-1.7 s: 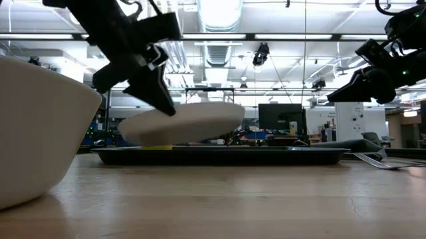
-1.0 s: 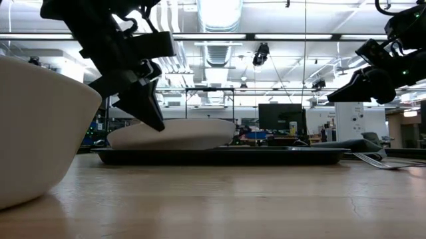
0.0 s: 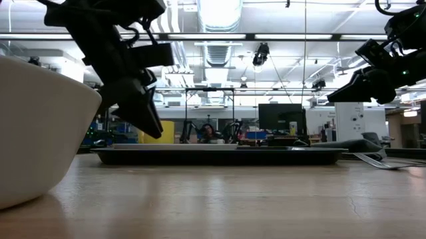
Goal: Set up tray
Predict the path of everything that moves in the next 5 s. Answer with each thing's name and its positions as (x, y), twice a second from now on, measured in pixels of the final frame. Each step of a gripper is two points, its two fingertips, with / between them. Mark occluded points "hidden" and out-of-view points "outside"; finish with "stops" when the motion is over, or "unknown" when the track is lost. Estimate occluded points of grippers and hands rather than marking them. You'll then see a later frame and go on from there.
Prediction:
white bowl: (33, 129) (33, 129) (33, 129) (33, 129) (33, 129) (33, 129) (33, 129) (33, 129) (47, 129) (61, 135) (100, 128)
robot's left gripper: (167, 123)/(166, 127) (179, 106)/(178, 107) (190, 58)/(187, 55) (176, 11)/(168, 0) outside (107, 54)/(90, 44) (91, 92)/(76, 88) (80, 113)/(68, 111) (86, 115)/(85, 115) (120, 101)/(120, 101) (158, 82)/(158, 82)

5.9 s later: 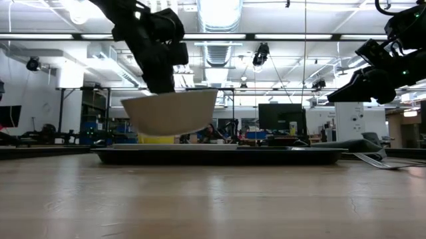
white bowl: (170, 114) (172, 123) (174, 128) (175, 130) (176, 132) stops
robot's left gripper: (179, 101)/(179, 101) (177, 107)/(177, 107) (177, 112)/(177, 112) (176, 116)/(176, 116) (175, 116)/(175, 116) (174, 116)/(175, 116) (179, 110)/(180, 109) (181, 108)/(183, 107) (182, 108)/(183, 107) (198, 93)/(199, 91) (201, 87)/(201, 85)

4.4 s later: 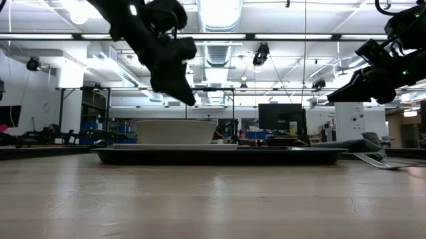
robot's left gripper: (195, 98)/(196, 96) (199, 88)/(199, 86) (201, 65)/(200, 62) (158, 37)/(155, 33) (133, 14)/(128, 9) outside outside outside (91, 0)/outside (97, 22)/(91, 17) (98, 46)/(92, 43)

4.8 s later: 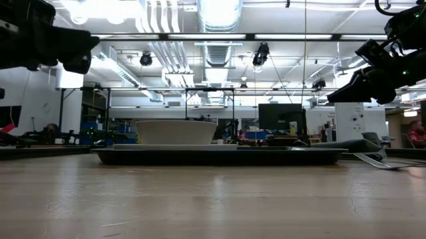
robot's left gripper: (98, 42)/(92, 39) (98, 51)/(92, 49) (98, 54)/(92, 52) stops
robot's right gripper: (328, 100)/(328, 99) (328, 100)/(328, 99) (328, 100)/(328, 99) (328, 100)/(328, 99) (328, 100)/(328, 99) (328, 100)/(328, 99) (329, 101)/(327, 97) (325, 88)/(323, 85) (323, 51)/(320, 58) (325, 31)/(322, 40) (344, 25)/(341, 33)

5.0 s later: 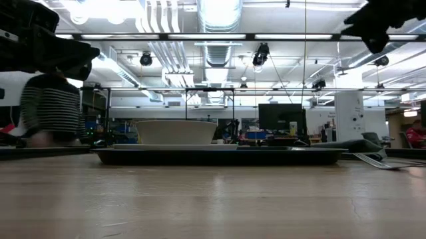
gray cloth napkin: (346, 147) (346, 147) (346, 147) (346, 147) (346, 147) (346, 147) (346, 147) (346, 147) (346, 147) (339, 143) (327, 137)
robot's right gripper: (344, 25)/(341, 33) (354, 63)/(355, 70) (350, 75)/(353, 79) (349, 92)/(352, 93) (346, 112)/(349, 110) (331, 123)/(333, 120) (319, 135)/(323, 128) (318, 151)/(322, 140) (321, 151)/(325, 141) (326, 150)/(328, 144) (322, 144)/(322, 144)

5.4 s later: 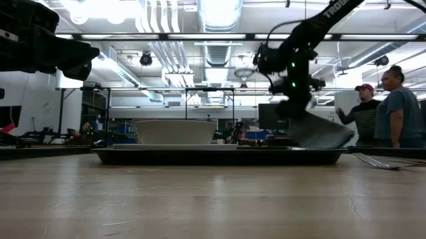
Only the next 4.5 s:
gray cloth napkin: (317, 131) (296, 133) (274, 135) (277, 137) (280, 141) (283, 146) stops
robot's right gripper: (298, 119)/(298, 119) (249, 101)/(249, 101) (251, 123)/(251, 123) (261, 127)/(261, 127) (266, 141)/(266, 142) (268, 149)/(265, 156) (278, 139)/(276, 153) (272, 122)/(274, 134) (286, 145)/(295, 147) (283, 158)/(291, 158)

